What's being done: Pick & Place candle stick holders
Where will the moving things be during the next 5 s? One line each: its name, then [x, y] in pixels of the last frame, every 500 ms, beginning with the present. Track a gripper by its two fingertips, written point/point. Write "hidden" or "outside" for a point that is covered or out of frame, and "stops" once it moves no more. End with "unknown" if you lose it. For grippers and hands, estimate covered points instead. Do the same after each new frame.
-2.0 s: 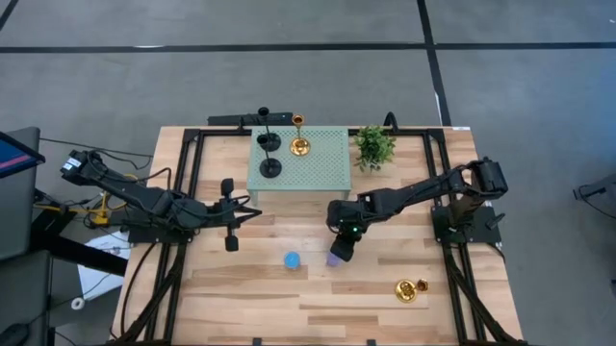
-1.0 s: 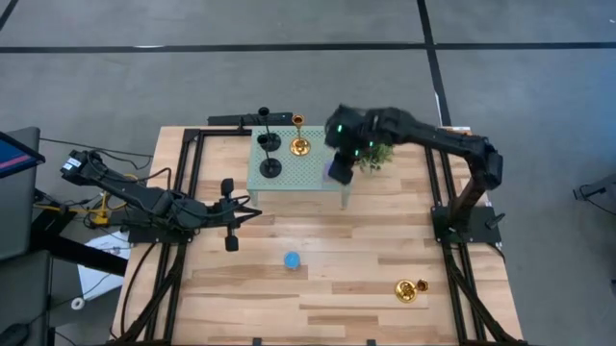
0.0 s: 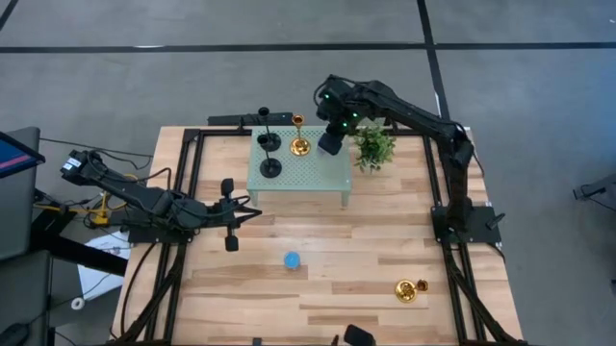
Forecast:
robot's right gripper: [329, 136]/[329, 136] [334, 135]/[334, 135] [333, 136]/[335, 134] [341, 141]/[342, 137] [374, 177]/[376, 172] [410, 220]/[412, 217] [425, 253]/[426, 252] [426, 270]/[429, 268] [430, 283]/[437, 277] [420, 283]/[427, 278] [419, 282]/[424, 278]

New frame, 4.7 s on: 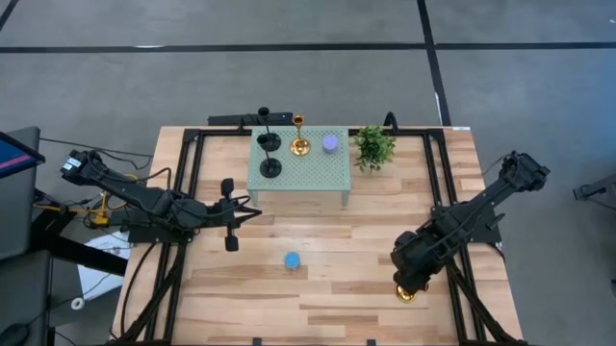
gold candlestick holder: [411, 290] [411, 290] [411, 290] [402, 279] [381, 250] [363, 242] [363, 272] [385, 303] [403, 314] [419, 322] [425, 325]
robot's right gripper: [420, 282]/[425, 277] [422, 284]/[427, 280] [422, 290]/[426, 286] [416, 281]/[416, 281] [389, 248]/[389, 247] [372, 235]/[372, 234] [363, 242]/[365, 238] [366, 237]/[367, 235] [395, 241]/[395, 241] [410, 261]/[410, 261] [406, 258]/[406, 258]

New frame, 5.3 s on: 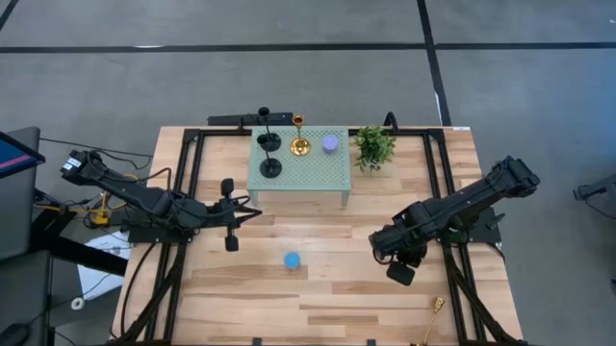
robot's right gripper: [411, 264]/[411, 264] [417, 281]/[417, 281] [409, 296]/[409, 296] [422, 307]/[422, 307] [416, 313]/[416, 313] [442, 327]/[442, 327] [440, 325]/[440, 325] [438, 321]/[438, 321] [444, 317]/[444, 317] [441, 324]/[437, 319] [440, 322]/[434, 315]

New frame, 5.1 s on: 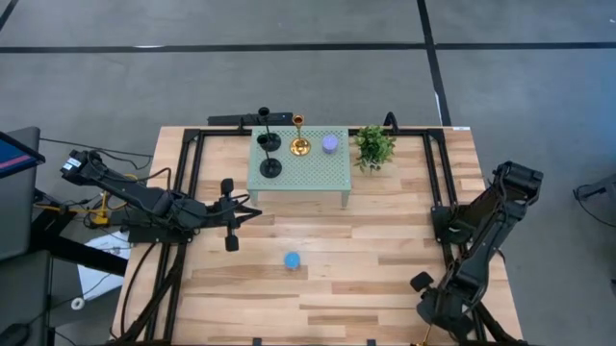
gold candlestick holder: [429, 326] [424, 324] [423, 302] hidden hidden hidden [412, 255] [428, 259] stops
robot's right gripper: [438, 320]/[432, 313] [435, 318]/[433, 316] [431, 294]/[430, 293] [421, 259]/[421, 258] [425, 242]/[424, 241] [428, 232]/[428, 231] [425, 232]/[425, 232] [416, 245]/[416, 244] [419, 249]/[419, 249] [423, 259]/[423, 259] [426, 261]/[433, 257]

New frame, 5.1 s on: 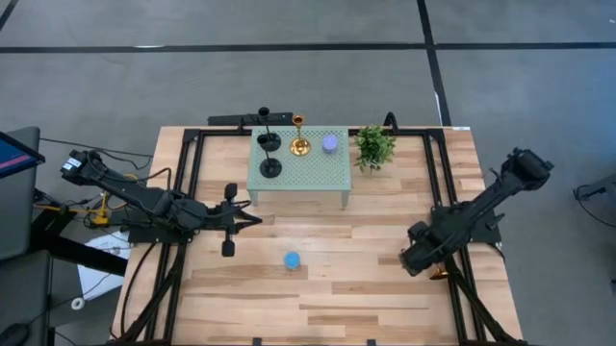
gold candlestick holder: [430, 258] [427, 256] [417, 249] [391, 230] [351, 203] [323, 184] [300, 173] [294, 169] stops
robot's right gripper: [426, 262]/[434, 257] [430, 266]/[434, 263] [427, 262]/[427, 261] [383, 236]/[383, 236] [346, 203]/[346, 203] [315, 184]/[315, 184] [288, 173]/[288, 173] [289, 161]/[289, 161] [290, 162]/[290, 161] [290, 172]/[293, 166] [316, 190]/[318, 183]

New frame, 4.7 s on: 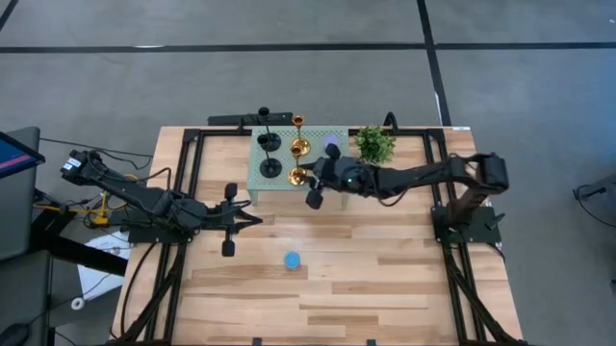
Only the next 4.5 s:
robot's left gripper: [263, 220]/[263, 221] [263, 220]/[263, 221] [263, 220]/[263, 221] [263, 220]/[263, 221] [263, 221]/[263, 221] [263, 221]/[263, 221] [265, 232]/[265, 233] [280, 238]/[280, 238] [285, 249]/[285, 250] [297, 251]/[297, 251]
robot's right gripper: [296, 173]/[299, 167] [325, 214]/[325, 207] [311, 247]/[312, 242] [303, 252]/[304, 250] [298, 254]/[300, 251] [294, 255]/[295, 252] [300, 236]/[301, 233] [324, 225]/[324, 225] [341, 219]/[341, 219] [352, 216]/[352, 216]

